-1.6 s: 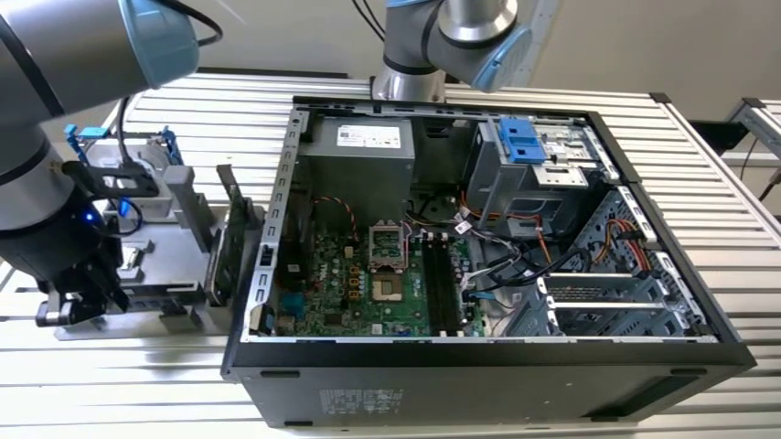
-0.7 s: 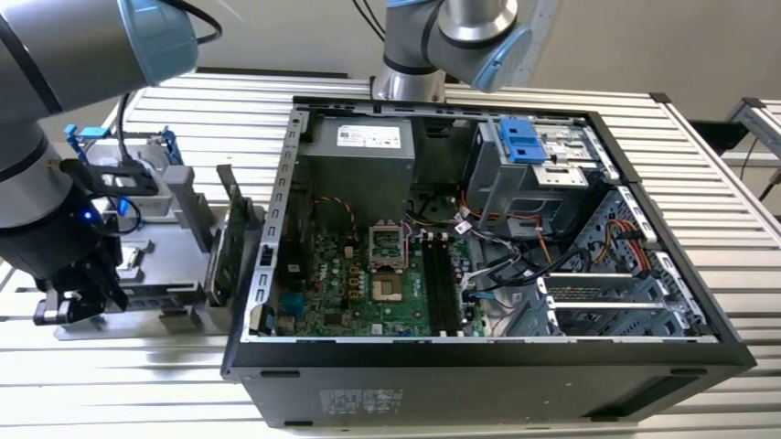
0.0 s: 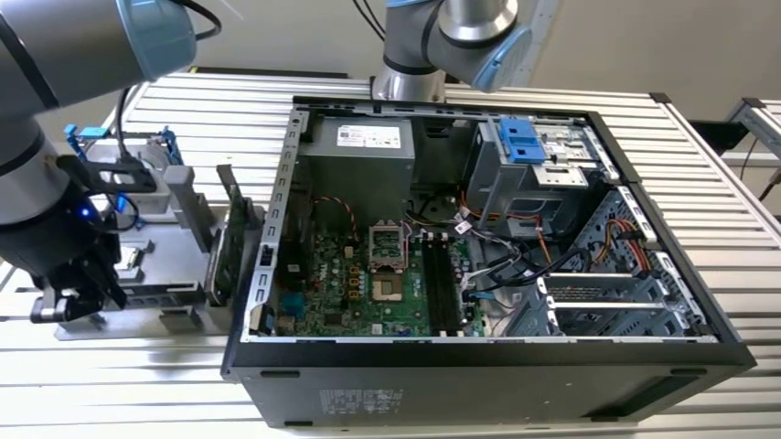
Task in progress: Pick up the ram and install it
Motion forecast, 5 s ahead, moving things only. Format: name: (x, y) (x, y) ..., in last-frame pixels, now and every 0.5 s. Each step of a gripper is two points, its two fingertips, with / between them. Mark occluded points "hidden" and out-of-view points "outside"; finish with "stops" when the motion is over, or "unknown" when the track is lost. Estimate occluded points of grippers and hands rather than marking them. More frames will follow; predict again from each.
gripper: (115, 304)/(115, 304) (114, 303)/(114, 303) (113, 302)/(113, 302) (113, 302)/(113, 302) (112, 301)/(112, 301) (112, 300)/(112, 300) (111, 299)/(111, 299) (110, 297)/(110, 297) (108, 296)/(108, 296) stops

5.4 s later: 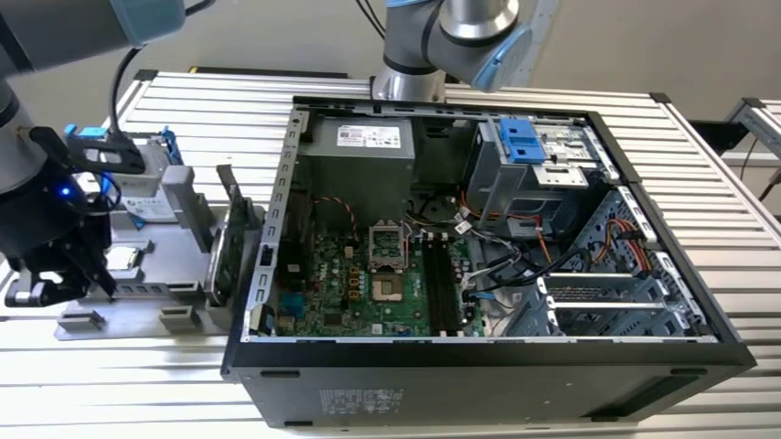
RAM stick: (103, 290) (101, 289) (100, 287) (98, 285) (97, 283) (95, 281) (93, 279) (91, 276) (89, 275) stops
gripper: (103, 290)/(103, 290) (101, 289)/(101, 289) (100, 287)/(100, 287) (98, 285)/(98, 285) (96, 283)/(96, 283) (94, 281)/(94, 281) (92, 279)/(92, 279) (91, 276)/(91, 276) (89, 274)/(89, 274) stops

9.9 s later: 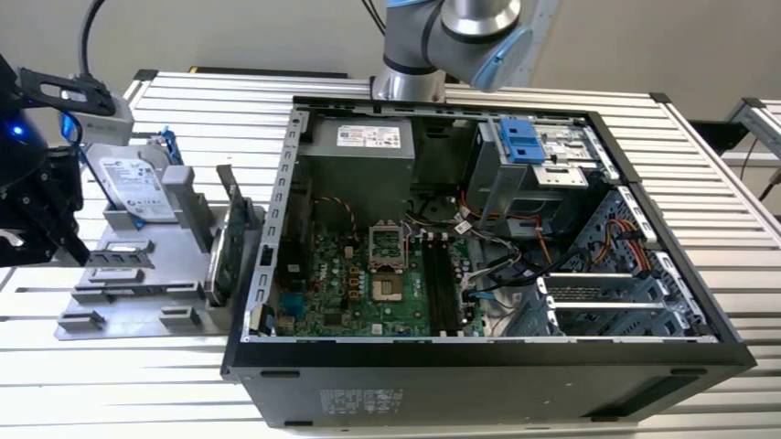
RAM stick: (77, 260) (74, 258) (72, 256) (70, 254) (68, 251) (66, 248) (64, 245) (61, 241) (58, 240) (56, 238) (54, 235)
gripper: (75, 259)/(75, 259) (73, 257)/(73, 257) (71, 255)/(71, 255) (69, 252)/(69, 252) (66, 250)/(66, 250) (64, 247)/(64, 247) (61, 244)/(61, 244) (59, 241)/(59, 241) (57, 239)/(57, 239) (54, 237)/(54, 237) (52, 234)/(52, 234)

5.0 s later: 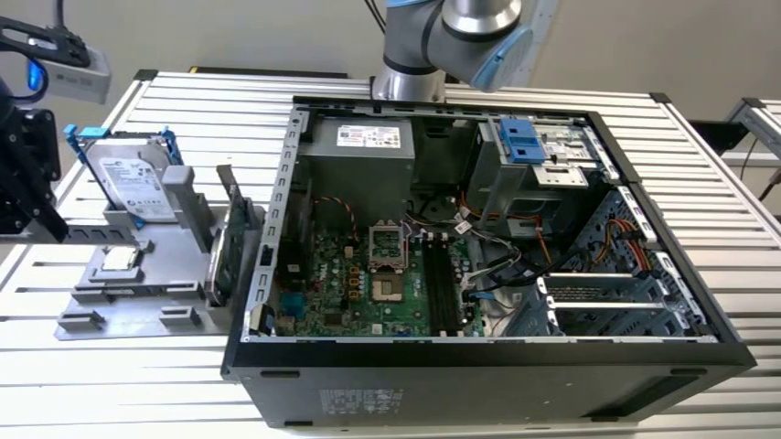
RAM stick: (54, 235) (51, 233) (49, 230) (46, 227) (43, 224) (40, 221) (36, 215) (32, 211) (28, 206) stops
gripper: (52, 234)/(52, 234) (50, 232)/(50, 232) (48, 229)/(48, 229) (45, 226)/(45, 226) (42, 223)/(42, 223) (39, 219)/(39, 219) (34, 214)/(34, 214) (30, 210)/(30, 210) (26, 205)/(26, 205) stops

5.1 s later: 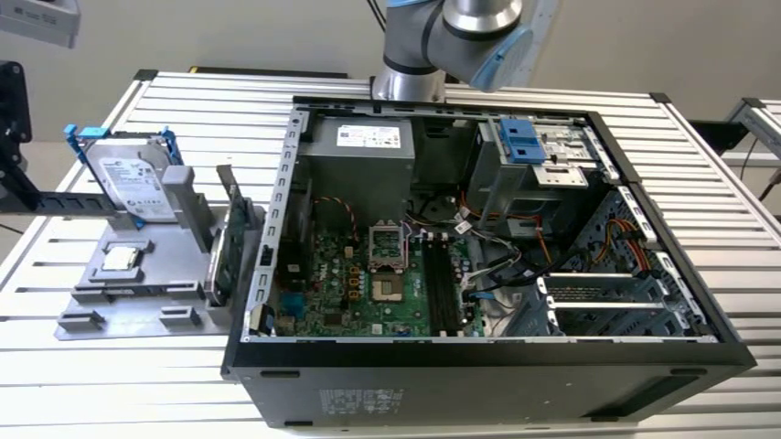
RAM stick: (26, 204) (31, 204) (38, 204) (46, 204) (55, 204) (63, 205) (72, 205) (82, 204) (89, 204) (98, 204) (110, 204)
gripper: (25, 203)/(25, 203) (30, 203)/(30, 203) (37, 203)/(37, 203) (46, 203)/(46, 203) (55, 203)/(55, 203) (64, 203)/(64, 203) (73, 204)/(73, 204) (82, 204)/(82, 204) (90, 204)/(90, 204) (100, 204)/(100, 204) (111, 204)/(111, 204)

